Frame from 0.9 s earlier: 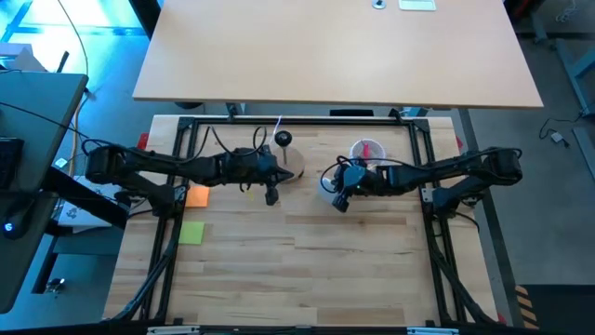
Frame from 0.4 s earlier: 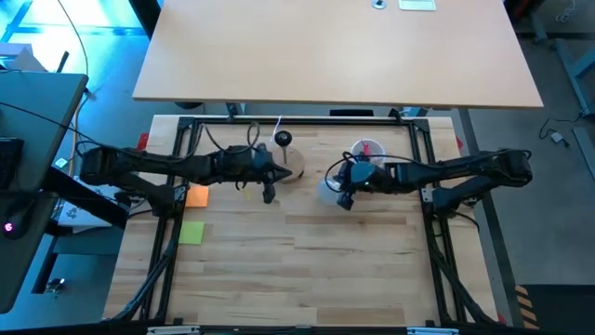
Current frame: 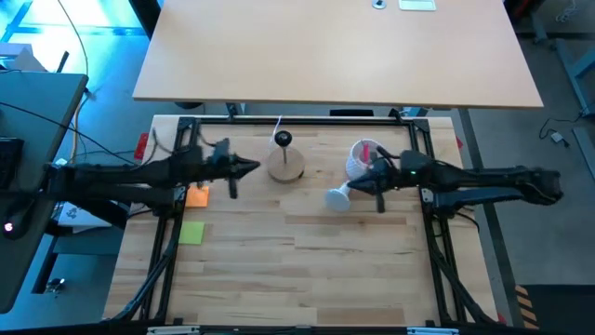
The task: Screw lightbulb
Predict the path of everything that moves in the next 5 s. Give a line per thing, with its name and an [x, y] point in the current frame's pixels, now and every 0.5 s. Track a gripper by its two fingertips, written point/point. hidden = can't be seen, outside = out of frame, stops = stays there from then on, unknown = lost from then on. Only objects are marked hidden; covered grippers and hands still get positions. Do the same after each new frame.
white lightbulb: [338, 197] [355, 202] [369, 199] [364, 201] [359, 202] [348, 200] [338, 198] [338, 199] [348, 202] [357, 202] [364, 201]
robot's left gripper: [262, 164]/[262, 164] [225, 161]/[225, 161] [220, 163]/[220, 163] [231, 176]/[231, 176] stops
robot's right gripper: [347, 185]/[347, 185] [361, 194]/[361, 194] [364, 201]/[364, 201] [366, 202]/[366, 202] [364, 196]/[364, 196] [368, 210]/[368, 210] [379, 206]/[379, 206] [377, 205]/[377, 205] [376, 202]/[376, 202] [378, 200]/[378, 200] [373, 192]/[373, 192]

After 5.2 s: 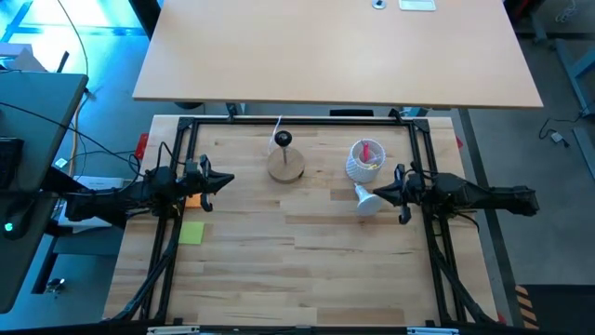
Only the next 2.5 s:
white lightbulb: [367, 201] [368, 200] [361, 201] [354, 202] [347, 203] [339, 200]
robot's left gripper: [235, 177]/[235, 177] [233, 178]/[233, 178] [232, 207]/[232, 207] stops

